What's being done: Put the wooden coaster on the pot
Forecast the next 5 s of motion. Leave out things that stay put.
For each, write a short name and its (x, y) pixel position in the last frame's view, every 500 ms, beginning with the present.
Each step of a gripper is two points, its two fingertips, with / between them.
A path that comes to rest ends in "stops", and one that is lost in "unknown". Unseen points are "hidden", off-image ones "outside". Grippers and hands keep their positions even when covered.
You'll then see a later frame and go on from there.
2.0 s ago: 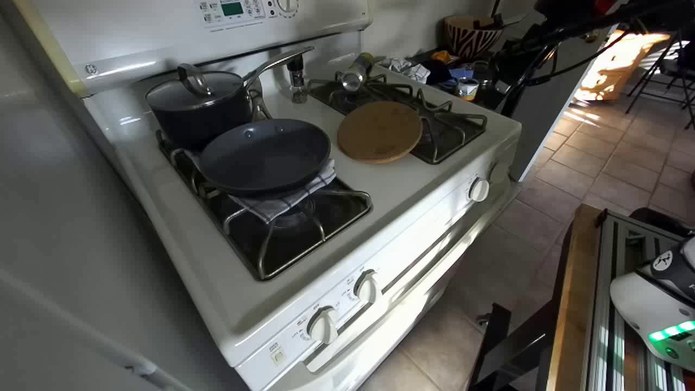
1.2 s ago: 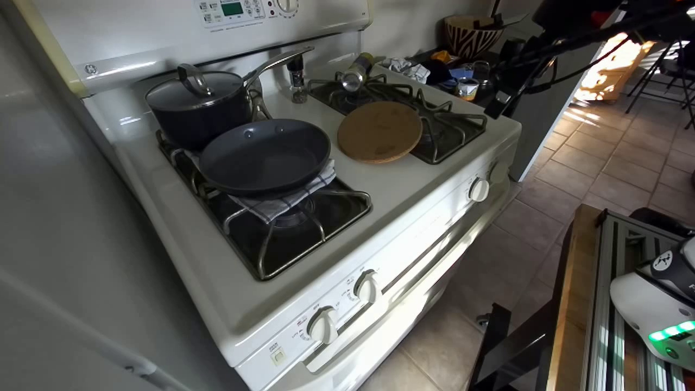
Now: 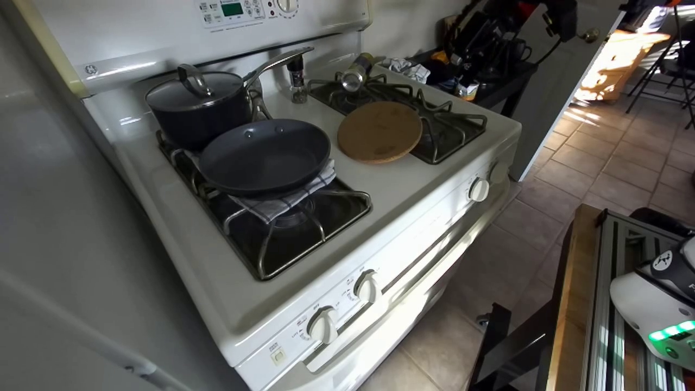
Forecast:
round wooden coaster: (380, 131) (380, 131) (380, 131) (380, 131) (376, 133) (371, 135) (368, 137) (367, 138) (362, 140) (356, 140) (348, 135)
gripper: (462, 85)/(447, 79) (448, 79)/(429, 72) (432, 99)/(411, 90) (422, 110)/(399, 102) (414, 117)/(390, 108) (402, 113)/(378, 101) (403, 113)/(380, 103) (403, 121)/(379, 112) (395, 126)/(371, 113) (382, 135)/(361, 110) (369, 125)/(355, 112)

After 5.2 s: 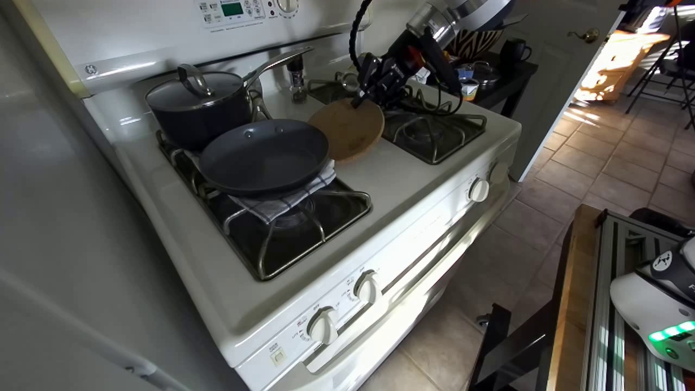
round wooden coaster: (344, 131) (342, 128) (380, 86) (391, 7) (361, 1) hidden hidden (249, 2) (239, 23) (232, 42) (232, 52)
gripper: (363, 115)/(354, 108) (356, 108)/(353, 105) (393, 63)/(390, 60) outside outside outside outside outside (269, 3)/outside (255, 32)/(250, 26) (256, 37)/(251, 32)

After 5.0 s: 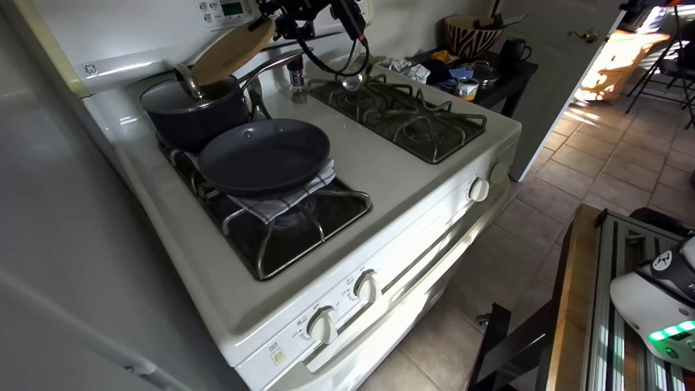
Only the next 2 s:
round wooden coaster: (232, 52) (242, 61) (246, 65) stops
gripper: (256, 37)/(251, 32) (278, 53)/(251, 27) (294, 51)/(256, 17) (302, 31)/outside outside

